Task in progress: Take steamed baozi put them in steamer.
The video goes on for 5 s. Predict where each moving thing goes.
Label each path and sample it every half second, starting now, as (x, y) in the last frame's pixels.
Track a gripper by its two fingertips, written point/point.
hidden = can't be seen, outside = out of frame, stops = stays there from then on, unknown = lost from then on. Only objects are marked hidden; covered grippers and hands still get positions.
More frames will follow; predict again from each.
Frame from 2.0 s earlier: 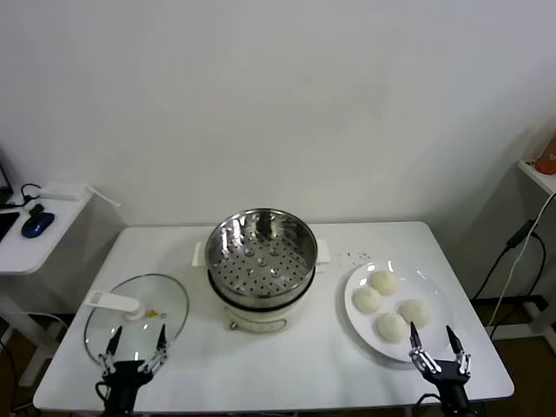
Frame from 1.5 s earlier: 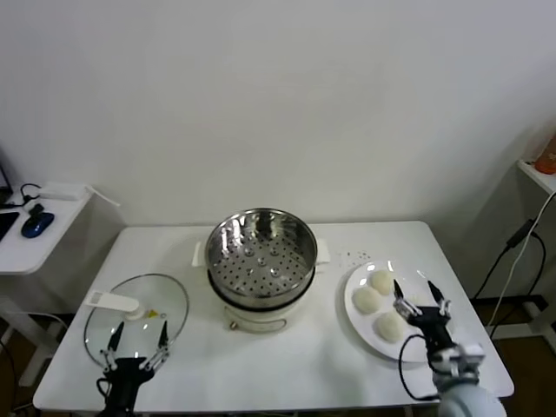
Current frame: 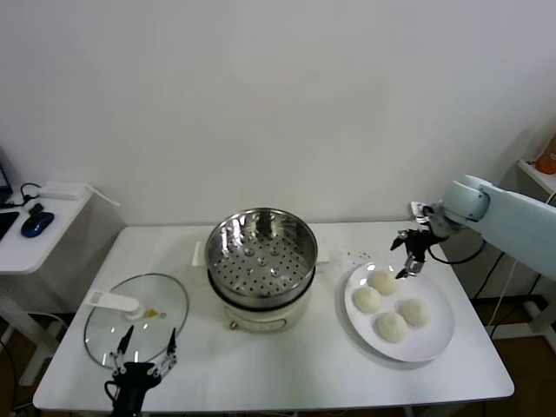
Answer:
white baozi: (383, 282) (383, 282) (381, 281) (381, 281) (385, 273) (389, 265) (341, 222) (288, 224) (267, 234) (262, 236) (263, 237)
robot's right gripper: (392, 253)/(397, 280) (387, 261)/(395, 288) (384, 265)/(392, 291) (384, 267)/(392, 290) (387, 269)/(393, 287) (383, 245)/(392, 263) (329, 207)/(341, 226) (277, 212)/(294, 228) (256, 223)/(276, 237) (253, 225)/(274, 238) (250, 221)/(275, 236)

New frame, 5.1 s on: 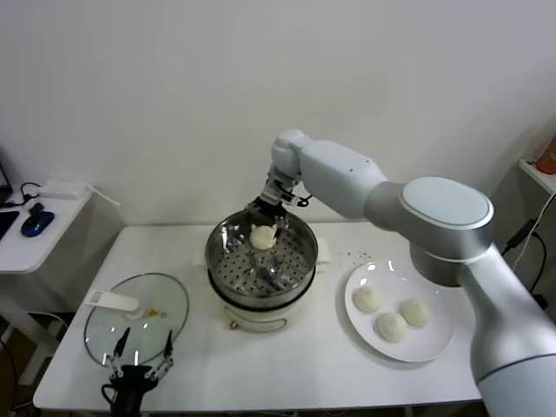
white baozi: (367, 300) (367, 300) (367, 300) (367, 300) (367, 300) (367, 300) (366, 299) (366, 297) (363, 286) (348, 262) (299, 240)
robot's left gripper: (128, 325)/(169, 327) (128, 326)/(170, 329) (126, 330)/(168, 332) (127, 334)/(169, 335) (128, 337)/(169, 339) (128, 337)/(169, 339) (127, 337)/(169, 339) (127, 336)/(169, 339) (127, 336)/(169, 338) (133, 335)/(174, 339) (136, 333)/(177, 339)
robot's right gripper: (251, 218)/(277, 234) (291, 194)/(313, 217) (342, 215)/(354, 242) (360, 251)/(371, 279) (364, 272)/(373, 300) (366, 279)/(375, 307) (366, 284)/(374, 309) (367, 283)/(374, 306) (364, 272)/(372, 294) (346, 242)/(355, 267) (290, 219)/(297, 243)

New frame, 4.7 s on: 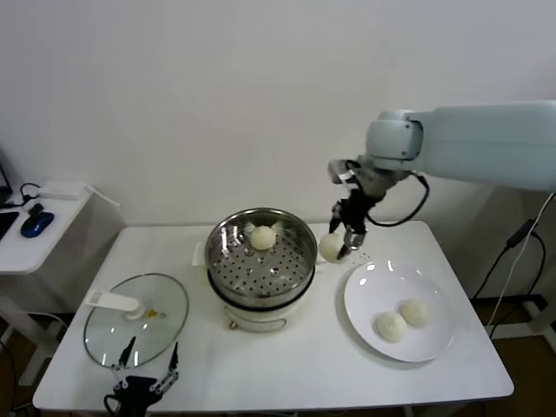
white baozi: (334, 248) (275, 235) (265, 243) (255, 252) (245, 261) stops
white baozi: (392, 327) (392, 327) (392, 327) (393, 327) (394, 328) (392, 327) (392, 327) (392, 327) (391, 326) (388, 313) (352, 294)
robot's left gripper: (134, 334)/(176, 339) (137, 333)/(179, 340) (139, 336)/(180, 344) (139, 336)/(180, 344) (137, 335)/(179, 343) (137, 338)/(178, 346) (136, 341)/(178, 348) (138, 344)/(179, 351) (138, 344)/(179, 351) (137, 344)/(178, 352) (141, 346)/(182, 354)
robot's right gripper: (328, 229)/(335, 254) (268, 220)/(274, 243) (244, 236)/(248, 258) (242, 242)/(246, 264) (246, 234)/(253, 262) (321, 231)/(333, 259) (385, 269)/(399, 299) (393, 300)/(406, 331) (392, 308)/(402, 337) (390, 308)/(396, 322) (364, 256)/(377, 272)

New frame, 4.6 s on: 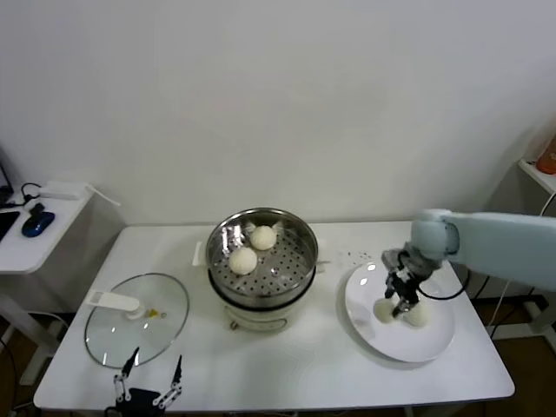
white baozi: (387, 310) (343, 290) (299, 269) (276, 266) (268, 275) (263, 280) stops
white baozi: (416, 313) (416, 313) (416, 313) (416, 313) (416, 313) (416, 313) (416, 313) (416, 313) (416, 312) (413, 305) (390, 272)
robot's left gripper: (138, 344)/(179, 352) (141, 346)/(182, 355) (139, 347)/(180, 355) (136, 348)/(177, 355) (137, 347)/(178, 355) (140, 349)/(181, 357) (140, 350)/(181, 358) (141, 355)/(182, 363) stops
robot's right gripper: (388, 298)/(395, 313) (353, 248)/(367, 263) (293, 241)/(311, 250) (260, 269)/(278, 276) (255, 260)/(284, 274) (338, 226)/(364, 250) (403, 252)/(421, 282) (413, 279)/(427, 310) (417, 292)/(430, 323) (418, 302)/(426, 322) (399, 268)/(407, 288)

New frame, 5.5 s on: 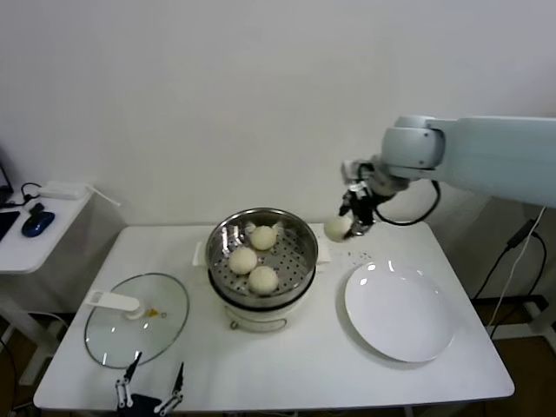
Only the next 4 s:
white baozi: (339, 228) (300, 242) (289, 250) (288, 254) stops
robot's left gripper: (142, 349)/(183, 359) (141, 349)/(181, 359) (139, 352)/(179, 362) (139, 351)/(179, 361) (141, 348)/(181, 357) (150, 349)/(189, 359) (153, 356)/(192, 366) (146, 353)/(187, 361) (142, 348)/(184, 355)
robot's right gripper: (349, 218)/(354, 240) (306, 230)/(309, 251) (294, 237)/(296, 256) (295, 229)/(297, 258) (330, 204)/(328, 234) (341, 191)/(321, 219) (372, 186)/(339, 205) (425, 280)/(387, 285) (441, 316)/(401, 316)

